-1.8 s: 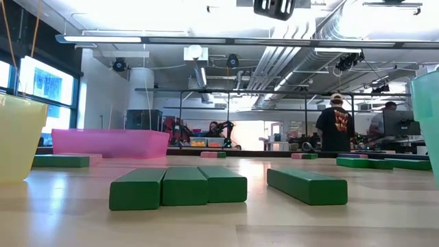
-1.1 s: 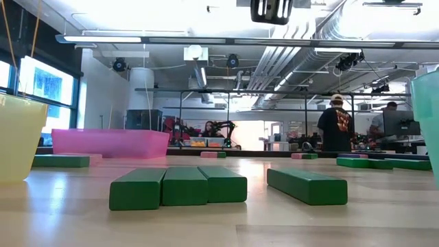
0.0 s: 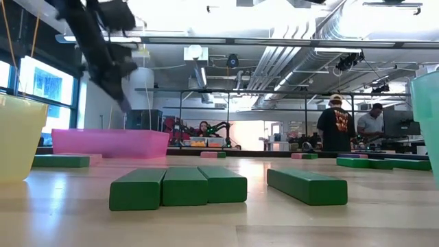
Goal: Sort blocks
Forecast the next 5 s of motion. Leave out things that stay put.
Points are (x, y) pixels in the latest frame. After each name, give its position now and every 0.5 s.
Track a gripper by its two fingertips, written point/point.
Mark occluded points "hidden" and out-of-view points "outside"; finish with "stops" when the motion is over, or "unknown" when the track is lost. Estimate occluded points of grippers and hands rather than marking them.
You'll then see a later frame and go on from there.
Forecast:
teal plastic bin: (431, 127) (431, 127) (431, 127) (431, 127) (431, 127) (431, 127) (431, 127) (427, 129) (418, 135) (409, 142) (401, 136)
purple block: (125, 105) (126, 120) hidden hidden hidden hidden hidden hidden hidden hidden hidden
robot's left gripper: (118, 101)/(120, 101) (121, 111)/(126, 110) (160, 84)/(169, 75) (177, 47)/(181, 34) (206, 44)/(205, 30) (206, 39)/(205, 25) stops
robot's right gripper: outside outside (313, 11)/(320, 25) (289, 87)/(300, 91) (330, 105)/(343, 105) (341, 123)/(342, 123) (354, 136)/(354, 136) (350, 146)/(350, 146) (355, 150)/(355, 150) (350, 156)/(350, 156) (336, 160)/(336, 160)

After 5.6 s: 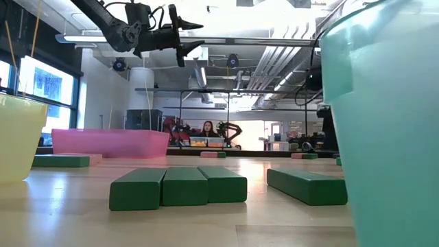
robot's right gripper: (356, 136)/(356, 136) (355, 153)/(355, 153) (347, 157)/(347, 157) (347, 143)/(347, 143) (346, 152)/(346, 152) (348, 154)/(348, 154) (337, 156)/(337, 156) (336, 159)/(336, 159) (318, 158)/(318, 158) (304, 126)/(304, 126) (317, 142)/(311, 141)

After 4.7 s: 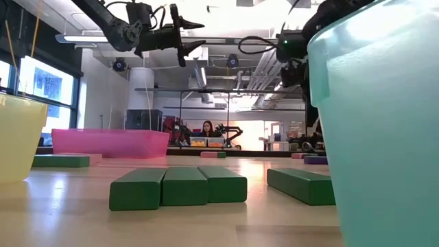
robot's left gripper: (207, 40)/(206, 26) (207, 40)/(206, 26) (208, 38)/(207, 24) outside outside outside outside outside outside outside outside
robot's right gripper: (309, 126)/(309, 127) (319, 147)/(312, 145) (320, 168)/(316, 167) (219, 64)/(220, 64) outside outside outside outside outside outside outside

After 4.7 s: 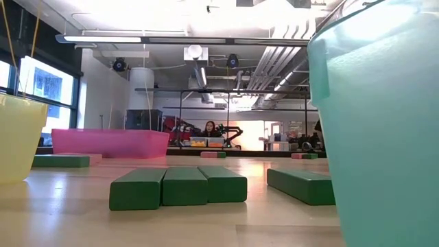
teal plastic bin: (384, 127) (384, 127) (384, 127) (384, 127) (384, 127) (384, 127) (384, 127) (384, 127) (384, 127) (384, 127) (390, 145)
green block: (306, 186) (306, 186) (306, 186) (306, 186) (306, 186) (306, 186) (306, 186) (306, 186) (306, 186) (306, 186) (297, 184)
purple block: hidden hidden hidden hidden hidden (176, 30) (129, 121) hidden hidden hidden hidden
robot's left gripper: outside outside outside outside outside (166, 49)/(167, 48) (127, 123)/(130, 123) (140, 106)/(150, 99) (182, 30)/(186, 15) stops

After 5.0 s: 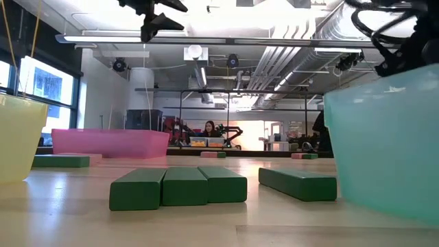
teal plastic bin: (390, 145) (396, 145) (399, 145) stops
green block: hidden hidden hidden hidden hidden hidden hidden (319, 82) (401, 19) hidden hidden
robot's left gripper: (184, 29)/(187, 13) (184, 29)/(187, 14) (184, 29)/(187, 14) (182, 9)/outside (176, 20)/(176, 2) (194, 23)/(198, 10) (208, 33)/(211, 18) (177, 3)/outside (173, 8)/outside (178, 6)/outside outside
robot's right gripper: outside outside outside (373, 41)/(373, 41) (375, 134)/(378, 134) (401, 159)/(421, 158) (414, 172)/(423, 171) (339, 113)/(340, 113) outside outside outside

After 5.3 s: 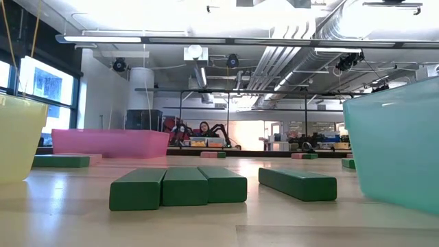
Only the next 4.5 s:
green block: (297, 184) (297, 184) (302, 184) (313, 184) (290, 180) (275, 178) (271, 177) (285, 107) (304, 19) hidden
robot's right gripper: outside (259, 93)/(291, 108) (264, 165)/(300, 166) (284, 196)/(307, 193) (253, 177)/(268, 176) (242, 162)/(266, 160) (249, 175)/(286, 173) (260, 189)/(268, 188) (280, 31)/(280, 32) outside

